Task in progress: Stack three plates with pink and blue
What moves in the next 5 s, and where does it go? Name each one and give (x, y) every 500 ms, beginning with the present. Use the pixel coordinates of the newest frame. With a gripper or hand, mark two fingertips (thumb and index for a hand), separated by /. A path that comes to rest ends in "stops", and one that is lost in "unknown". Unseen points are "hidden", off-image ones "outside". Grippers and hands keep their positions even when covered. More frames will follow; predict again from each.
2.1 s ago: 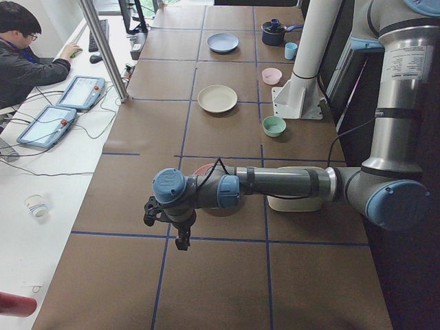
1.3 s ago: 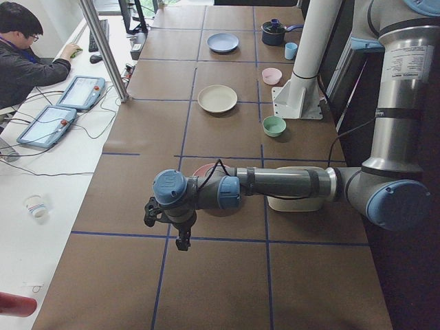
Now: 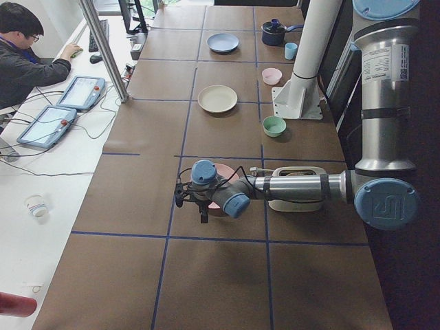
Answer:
pink plate: (213, 186) (213, 186) (213, 186) (215, 182) (215, 174) (197, 138) (198, 115) (210, 100) (216, 97) stops
robot's left gripper: (204, 219)/(204, 199) (211, 220)/(210, 201) (214, 214)/(214, 203) (219, 205)/(219, 204) (218, 197)/(218, 196) (199, 161)/(199, 160) (202, 124)/(201, 123) (217, 108)/(217, 107) (223, 107)/(222, 105) (223, 110)/(218, 97) (221, 111)/(216, 97)
robot's right gripper: (226, 3)/outside (226, 3)/outside (226, 3)/outside (226, 3)/outside (226, 3)/outside (225, 2)/outside (225, 2)/outside (225, 3)/outside (225, 2)/outside (225, 3)/outside (223, 14)/(223, 9)

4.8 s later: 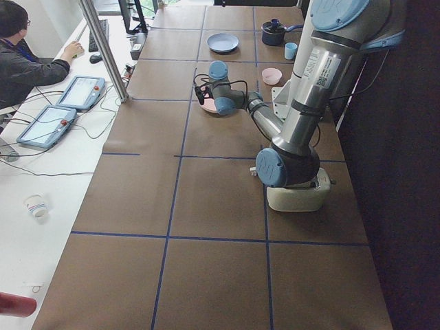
blue plate: (223, 42) (223, 42) (223, 42) (223, 42) (222, 42) (218, 40) (201, 39) (203, 60) (210, 82) (214, 86) (216, 90)
person's hand: (77, 51)/(82, 47) (77, 52)/(83, 48) (76, 52)/(83, 48) (74, 53)/(81, 49) (71, 53)/(78, 49) (49, 47)/(45, 40) (39, 47)/(36, 42) stops
robot's left gripper: (220, 112)/(214, 97) (223, 112)/(220, 97) (223, 120)/(221, 106) (221, 124)/(219, 109) (220, 128)/(218, 114) (213, 148)/(215, 132) (200, 181)/(206, 163) (195, 207)/(203, 187) stops
robot's right gripper: (224, 7)/(224, 3) (222, 25)/(223, 20) (224, 37)/(226, 32) (225, 38)/(226, 35) (225, 35)/(225, 35) (220, 32)/(220, 32) (205, 33)/(206, 33) (202, 50)/(203, 50) (217, 72)/(217, 72) (221, 77)/(221, 76) (220, 77)/(221, 75)

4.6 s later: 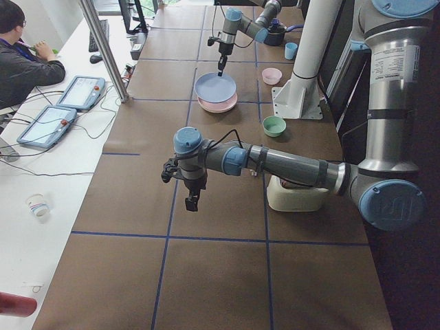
blue plate: (215, 87) (216, 91) (218, 95) stops
robot's left gripper: (196, 210)/(203, 190) (196, 210)/(203, 190) (196, 210)/(203, 190) (194, 220)/(202, 199) (196, 245)/(203, 220) stops
robot's right gripper: (221, 76)/(221, 76) (220, 76)/(222, 74) (215, 64)/(219, 58) (211, 32)/(210, 25) (218, 6)/(215, 0) (223, 5)/outside (224, 3)/outside outside stops

